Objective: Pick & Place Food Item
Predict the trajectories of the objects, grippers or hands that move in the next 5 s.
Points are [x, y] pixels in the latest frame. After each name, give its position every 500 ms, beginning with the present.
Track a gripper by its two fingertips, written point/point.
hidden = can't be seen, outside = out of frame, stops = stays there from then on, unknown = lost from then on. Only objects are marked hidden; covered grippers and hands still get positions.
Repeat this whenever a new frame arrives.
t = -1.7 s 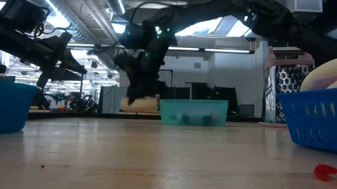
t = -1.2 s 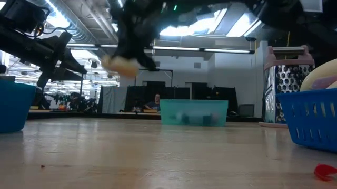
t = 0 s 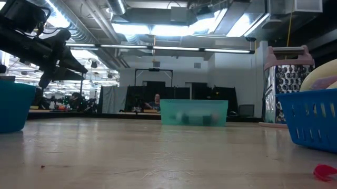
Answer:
tan plush donut: hidden hidden hidden [310, 12] [321, 20] [332, 27] [333, 29] [334, 42] [336, 52] [336, 55] [334, 56]
robot's right gripper: outside outside outside outside [336, 10]/[335, 13] outside outside outside outside outside outside

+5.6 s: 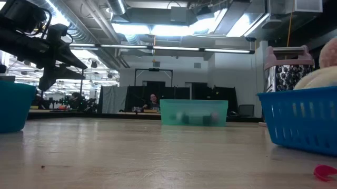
tan plush donut: [333, 58] [335, 75] [333, 74] [331, 74] stops
cream and pink plush food: [320, 89] [328, 94] stops
robot's left gripper: [84, 77]/[87, 69] [84, 77]/[86, 69] [83, 77]/[86, 68] [84, 75]/[86, 66] [86, 71]/[87, 62] [93, 25]/[89, 14] outside outside outside [129, 4]/outside [138, 19]/[135, 11]
robot's right gripper: outside outside [331, 12]/outside outside/[303, 11] outside outside outside outside outside outside outside

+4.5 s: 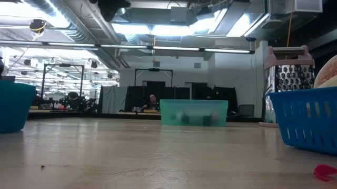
tan plush donut: [330, 74] [330, 74] [330, 74] [330, 74] [330, 75] [331, 77] [329, 79] [319, 80] [315, 80] stops
blue slotted basket: [311, 120] [311, 120] [311, 120] [311, 120] [311, 120] [311, 120] [310, 120] [304, 120] stops
cream and pink plush food: [328, 94] [328, 94] [328, 94] [328, 94] [328, 94] [328, 94] [327, 95] [318, 95] [315, 96] stops
robot's left gripper: [129, 4]/outside [138, 19]/[135, 11] [139, 20]/[137, 11] [139, 18]/[136, 9] [139, 19]/[137, 10] [139, 18]/[137, 9] [139, 18]/[137, 9] [139, 19]/[137, 10] [140, 18]/[138, 9] [146, 16]/[147, 8] outside
robot's right gripper: outside outside outside outside outside outside outside outside [314, 7]/[314, 7] outside outside

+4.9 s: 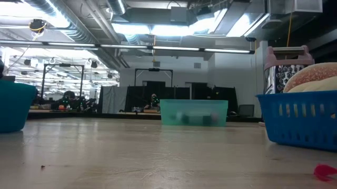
robot's left gripper: outside outside outside outside outside [83, 6]/[80, 0] [93, 40]/[90, 34] [92, 39]/[90, 33] [91, 37]/[88, 31] stops

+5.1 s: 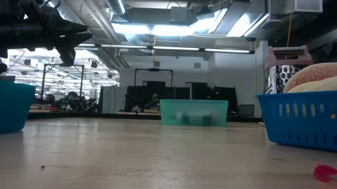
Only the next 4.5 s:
robot's right gripper: outside outside outside/[334, 6] outside stops

